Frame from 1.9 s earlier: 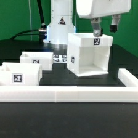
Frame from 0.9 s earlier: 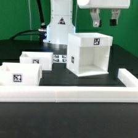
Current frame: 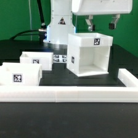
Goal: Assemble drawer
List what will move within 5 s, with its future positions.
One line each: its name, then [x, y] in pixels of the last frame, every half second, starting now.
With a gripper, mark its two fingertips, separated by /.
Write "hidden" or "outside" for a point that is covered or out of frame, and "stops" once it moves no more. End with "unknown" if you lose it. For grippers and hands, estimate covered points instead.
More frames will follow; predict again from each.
white drawer cabinet: [89, 54] [89, 54] [89, 54] [89, 54] [89, 54] [88, 54] [87, 57] [87, 61] [91, 62] [95, 64] [98, 65]
gripper: [94, 30]/[111, 29] [93, 34]/[110, 33] [94, 40]/[110, 38] [100, 40]/[104, 40] [101, 40]/[102, 40] [101, 40]/[102, 40] [101, 43]/[103, 43] [103, 46]/[104, 46] [111, 50]/[112, 49] [117, 49]/[119, 49] [119, 50]/[121, 50]

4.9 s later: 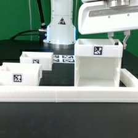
white drawer cabinet: [98, 65] [100, 65] [102, 64] [105, 64] [113, 66] [117, 68] [117, 69] stops
gripper: [119, 49]/[120, 49] [120, 52]/[121, 52] [121, 50]/[123, 49] [120, 49]/[121, 49] [124, 52]/[125, 52] [128, 55]/[129, 55] [127, 56]/[132, 57] [113, 46]/[133, 43] [97, 37]/[121, 30] [77, 35]/[104, 28] [63, 36]/[89, 31]

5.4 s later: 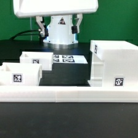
white drawer with knob: [19, 76] [19, 76] [19, 76] [19, 76] [19, 76] [19, 76] [19, 76] [19, 76] [21, 76] [24, 75] [29, 73]
gripper: [49, 36]/[74, 33] [34, 42]/[59, 40] [31, 47]/[56, 44] [27, 53]/[51, 50] [29, 61]/[53, 59] [26, 68]/[50, 66] [25, 74]/[48, 73] [26, 78]/[49, 77] [37, 78]/[42, 77] [38, 77]/[40, 77] [44, 73]/[45, 73]

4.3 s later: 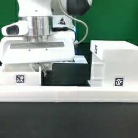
white drawer with knob: [21, 76] [28, 73] [31, 72] [40, 74] [48, 75] [59, 76] [55, 76] [62, 77] [66, 79] [71, 80] [74, 80]
gripper: [38, 77]/[40, 77] [41, 76]/[43, 76] [44, 73]/[46, 72] [48, 73]/[49, 73] [47, 74]/[48, 73] [50, 73]/[50, 73] [53, 74]/[53, 73] [52, 75]/[52, 74] [53, 75]/[53, 75] [60, 76]/[60, 75] [62, 77]/[62, 76]

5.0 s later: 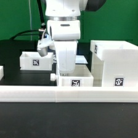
white drawer with knob: [74, 80] [76, 80] [78, 81] [79, 82] [80, 82] [81, 81] [84, 82] [86, 82] [87, 82] stops
gripper: [62, 77]/[62, 76] [65, 77]/[65, 77] [67, 78]/[67, 77] [66, 79]/[66, 78] [68, 78]/[68, 77] [69, 78]/[69, 77] [72, 78]/[72, 78] [73, 79]/[73, 78] [76, 79]/[76, 79] [77, 79]/[77, 79] [78, 76]/[77, 70]

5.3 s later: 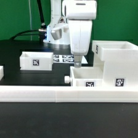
white drawer with knob: [88, 82] [88, 82] [88, 82] [88, 82] [88, 82] [89, 82] [90, 82] [93, 82] [104, 82] [112, 82] [112, 82]
gripper: [78, 68]/[76, 61] [62, 65]/[62, 58] [58, 75]/[57, 67] [52, 81]/[52, 72] [60, 84]/[59, 75] [61, 84]/[60, 75] [71, 85]/[68, 76] [71, 85]/[69, 76] [86, 85]/[81, 76] [93, 85]/[88, 75] [85, 85]/[81, 75]

